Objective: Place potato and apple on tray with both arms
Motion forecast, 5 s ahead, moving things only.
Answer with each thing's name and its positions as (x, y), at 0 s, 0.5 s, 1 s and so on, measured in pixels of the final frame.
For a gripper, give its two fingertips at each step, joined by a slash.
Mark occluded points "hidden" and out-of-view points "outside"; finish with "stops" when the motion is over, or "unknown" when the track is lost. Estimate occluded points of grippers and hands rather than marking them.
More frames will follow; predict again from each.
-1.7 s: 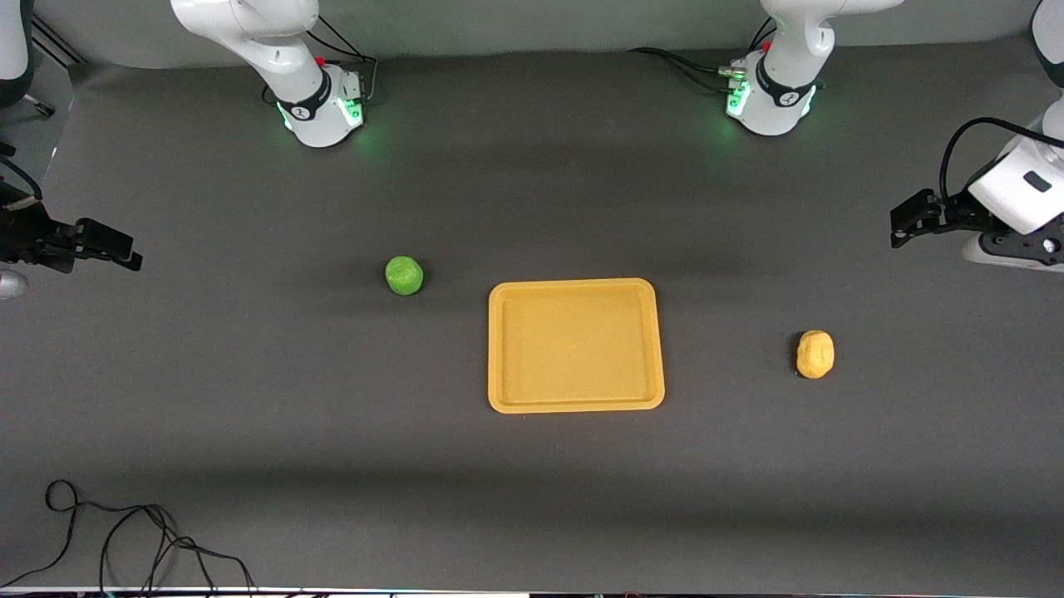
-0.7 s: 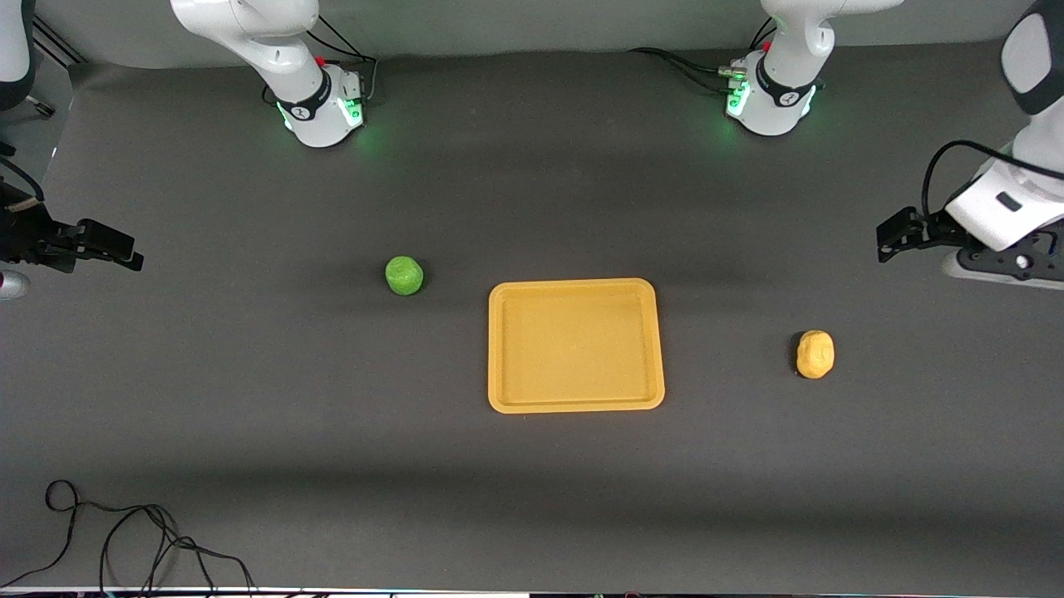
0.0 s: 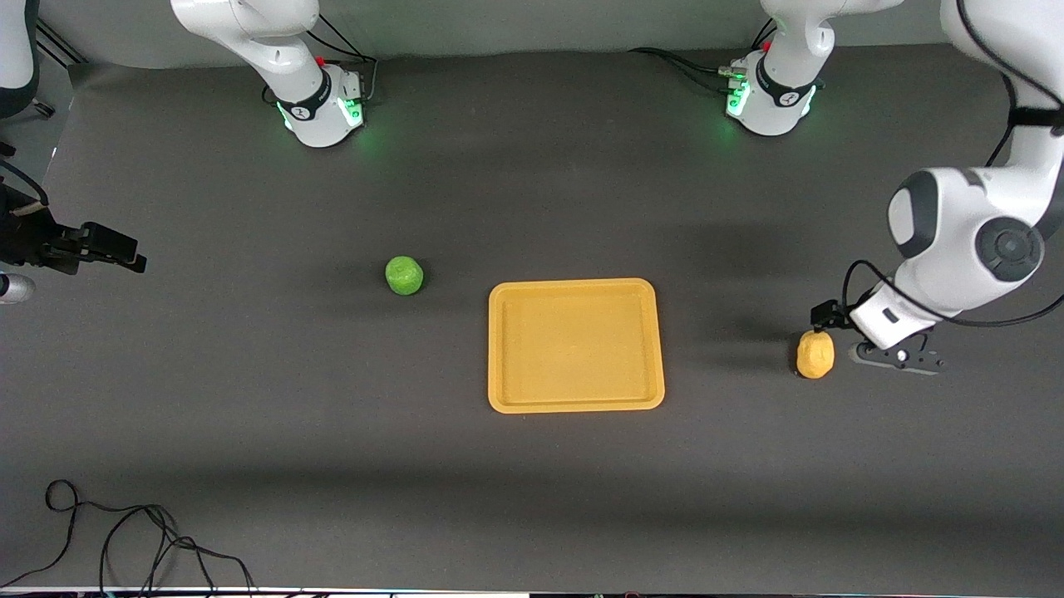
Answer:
yellow potato: (815, 354) (815, 354) (815, 354) (781, 356) (692, 346) hidden hidden hidden (635, 347) stops
robot's left gripper: (817, 329)/(868, 337) (795, 351)/(842, 358) (797, 350)/(833, 355) (795, 359)/(825, 361) (677, 342)/(709, 340) (625, 336)/(655, 335) (616, 340)/(644, 338) (615, 345)/(660, 342) (694, 339)/(749, 335) (793, 317)/(856, 319) (881, 271)/(949, 277)
robot's right gripper: (79, 268)/(141, 266) (79, 269)/(141, 267) (81, 269)/(143, 267) (81, 269)/(143, 267) (82, 269)/(144, 267) (82, 269)/(144, 267) (124, 266)/(184, 264) (267, 227)/(328, 228) (301, 211)/(356, 210) (351, 257)/(399, 256) (377, 281)/(419, 280)

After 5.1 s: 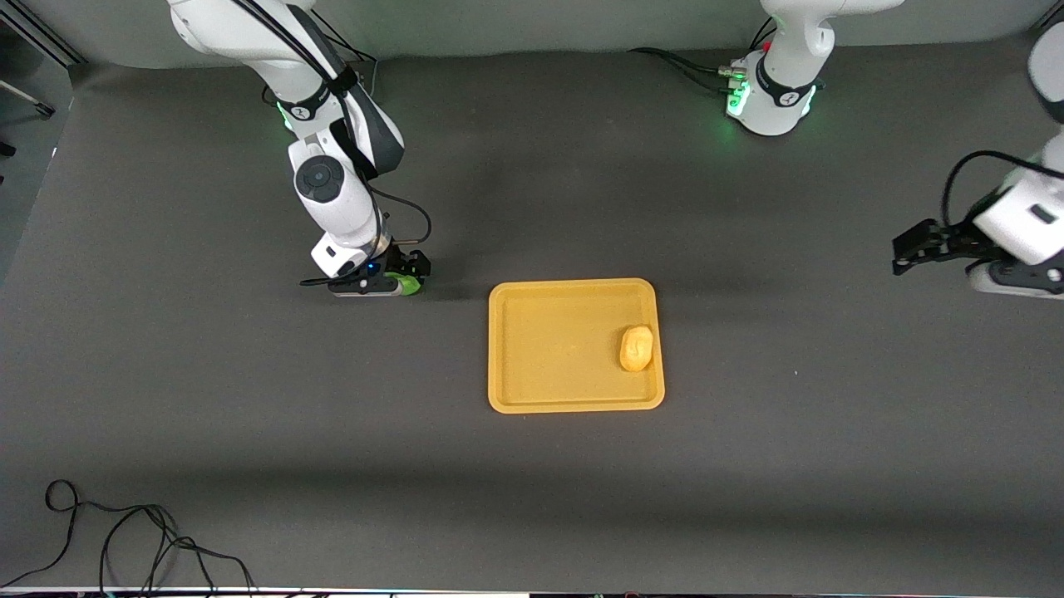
green apple: (402, 274) (402, 276) (399, 277) (355, 267) (360, 296) (437, 317) (516, 338) (564, 351) stops
robot's left gripper: (899, 269)/(966, 275) (893, 268)/(962, 272) (899, 278)/(969, 282) (884, 293)/(953, 299) (884, 284)/(952, 289) (878, 284)/(945, 290) (871, 285)/(937, 291) (871, 285)/(938, 291) (872, 286)/(938, 292) (860, 286)/(926, 292) (863, 287)/(930, 292)
robot's right gripper: (378, 282)/(420, 281) (383, 286)/(421, 285) (386, 288)/(417, 288) (346, 280)/(383, 281) (343, 308)/(387, 309) (454, 350)/(497, 353) (540, 350)/(577, 350) (547, 362)/(581, 361) (545, 361)/(585, 360) (531, 337)/(581, 337) (412, 311)/(474, 315)

